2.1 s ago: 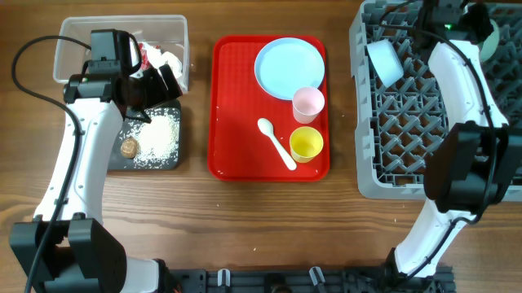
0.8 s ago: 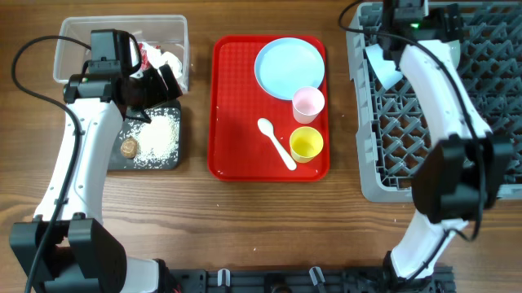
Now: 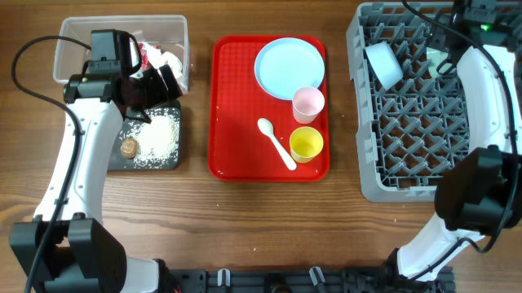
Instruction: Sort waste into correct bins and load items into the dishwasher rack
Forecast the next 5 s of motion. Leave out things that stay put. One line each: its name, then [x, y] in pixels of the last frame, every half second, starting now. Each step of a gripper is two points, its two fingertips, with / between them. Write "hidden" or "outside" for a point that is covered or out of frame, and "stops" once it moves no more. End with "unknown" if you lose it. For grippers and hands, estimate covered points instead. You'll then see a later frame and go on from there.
light blue plate: [290, 68] [290, 68] [290, 68] [290, 68] [290, 68] [290, 68] [290, 68] [285, 60] [313, 49] [377, 51] [441, 53]
robot's right gripper: [444, 33]/[477, 41] [432, 45]/[466, 53] [448, 56]/[491, 71] [420, 38]/[462, 52] [324, 43]/[355, 43] [310, 95]/[324, 97] [315, 79]/[323, 82] [311, 79]/[312, 79] [367, 14]/[367, 14] outside outside

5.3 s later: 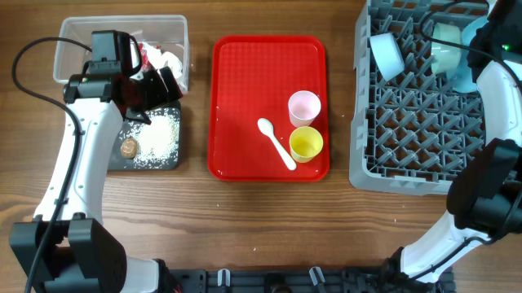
pink cup: [304, 108] [304, 108] [304, 108] [304, 108] [304, 108] [297, 83] [255, 57] [262, 62] [259, 59] [250, 55] [264, 127]
robot's left gripper: [141, 106]/[177, 89] [141, 106]/[177, 89] [141, 103]/[177, 86] [151, 98]/[188, 84] [277, 99]/[305, 108] [289, 96]/[289, 96] [219, 49]/[219, 49] [259, 69]/[259, 69] [250, 63]/[250, 62] [245, 60]/[245, 59] [246, 66]/[250, 55]
robot's right gripper: [515, 33]/outside outside [293, 93]/[322, 91] [308, 94]/[335, 97] [410, 69]/[446, 83] [391, 75]/[425, 88] [329, 62]/[335, 59] [290, 52]/[301, 48] [277, 60]/[280, 54] [260, 54]/[263, 53] [251, 55]/[253, 55]

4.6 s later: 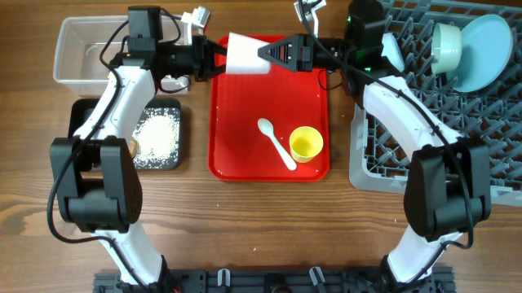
pink cup: [248, 55] [268, 146] [223, 149] hidden hidden hidden [230, 104] [232, 105] [230, 104] [223, 95] [226, 93]
robot's left gripper: [244, 59]/[244, 59] [247, 65]/[250, 55] [217, 75]/[248, 68] [177, 148]/[216, 139] [202, 155]/[220, 154] [207, 135]/[218, 134] [217, 119]/[230, 116] [239, 115]/[245, 102] [220, 122]/[231, 109] [230, 101]/[230, 101] [225, 115]/[247, 100]
robot's right gripper: [258, 54]/[262, 54] [251, 55]/[253, 54] [329, 13]/[333, 14] [346, 59]/[389, 66] [346, 61]/[389, 68] [344, 64]/[387, 71] [343, 67]/[386, 73] [343, 74]/[386, 78] [342, 74]/[385, 78] [339, 76]/[382, 79] [336, 76]/[377, 80]

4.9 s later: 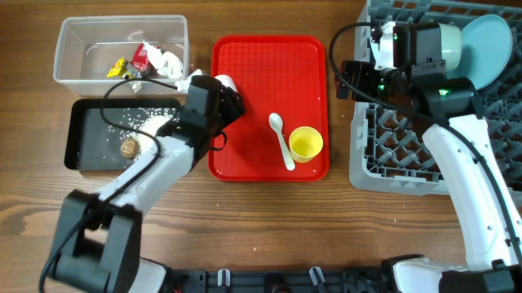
pink cup: [226, 94] [224, 90] [228, 84] [237, 96] [244, 97] [249, 97] [247, 98] [265, 87] [317, 61] [374, 74] [408, 123]
robot's left gripper: [222, 110]/[241, 97] [226, 88]/[227, 87] [233, 83]/[233, 83] [225, 97]/[225, 97] [239, 102]/[239, 102] [239, 101]/[239, 101] [239, 101]/[239, 101] [229, 92]/[226, 94] [190, 74]/[190, 71] [182, 78]/[187, 63] [174, 107]/[186, 83]
robot's right gripper: [336, 76]/[378, 80] [335, 77]/[377, 80] [331, 80]/[371, 83] [330, 95]/[339, 89] [273, 98]/[277, 88] [260, 105]/[259, 92] [248, 102]/[250, 91] [256, 95]/[257, 85] [323, 51]/[330, 47] [375, 54]/[399, 56] [410, 120]/[437, 130]

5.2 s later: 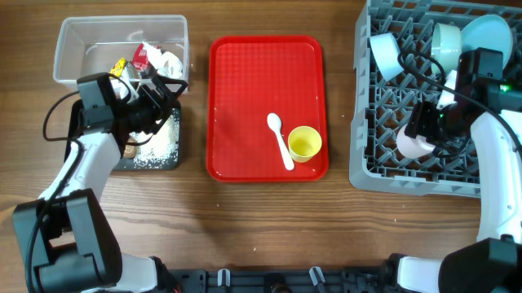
yellow cup: [304, 144] [304, 144] [304, 144] [304, 144] [304, 144] [304, 144] [300, 129] [254, 89] [254, 74] [254, 69] [279, 64]
robot's left gripper: [173, 109]/[186, 85] [176, 117]/[197, 95] [175, 117]/[196, 96] [175, 117]/[196, 96] [215, 114]/[242, 111] [284, 124]/[305, 135] [289, 126]/[289, 126] [244, 89]/[244, 89] [243, 79]/[243, 79] [251, 72]/[251, 72] [222, 64]/[227, 57]
robot's right gripper: [408, 131]/[435, 140] [411, 137]/[439, 147] [397, 139]/[437, 153] [414, 117]/[455, 131] [334, 89]/[377, 90] [367, 84]/[411, 91] [358, 84]/[401, 92] [277, 71]/[292, 65] [257, 79]/[265, 72] [252, 77]/[256, 71] [265, 67]/[269, 61]

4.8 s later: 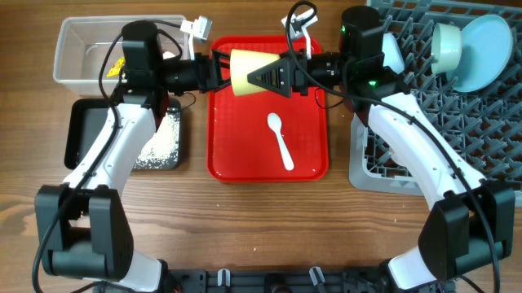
yellow cup: [254, 72] [316, 50] [423, 103] [478, 145] [459, 164] [457, 163] [458, 163] [458, 163] [458, 163] hidden hidden
robot's left gripper: [248, 72]/[253, 68] [201, 77]/[212, 62] [174, 94]/[197, 75] [173, 99]/[197, 79] [173, 100]/[197, 80] [170, 101]/[195, 81] [164, 106]/[191, 86] stops
robot's right gripper: [250, 78]/[253, 72] [311, 55]/[317, 56] [417, 99]/[444, 111] [472, 137]/[494, 158] [455, 142]/[487, 171] [305, 77]/[347, 72] [274, 158]/[299, 151] [280, 161]/[290, 159] [284, 164]/[291, 163] [381, 107]/[389, 109] [385, 117]/[413, 123]

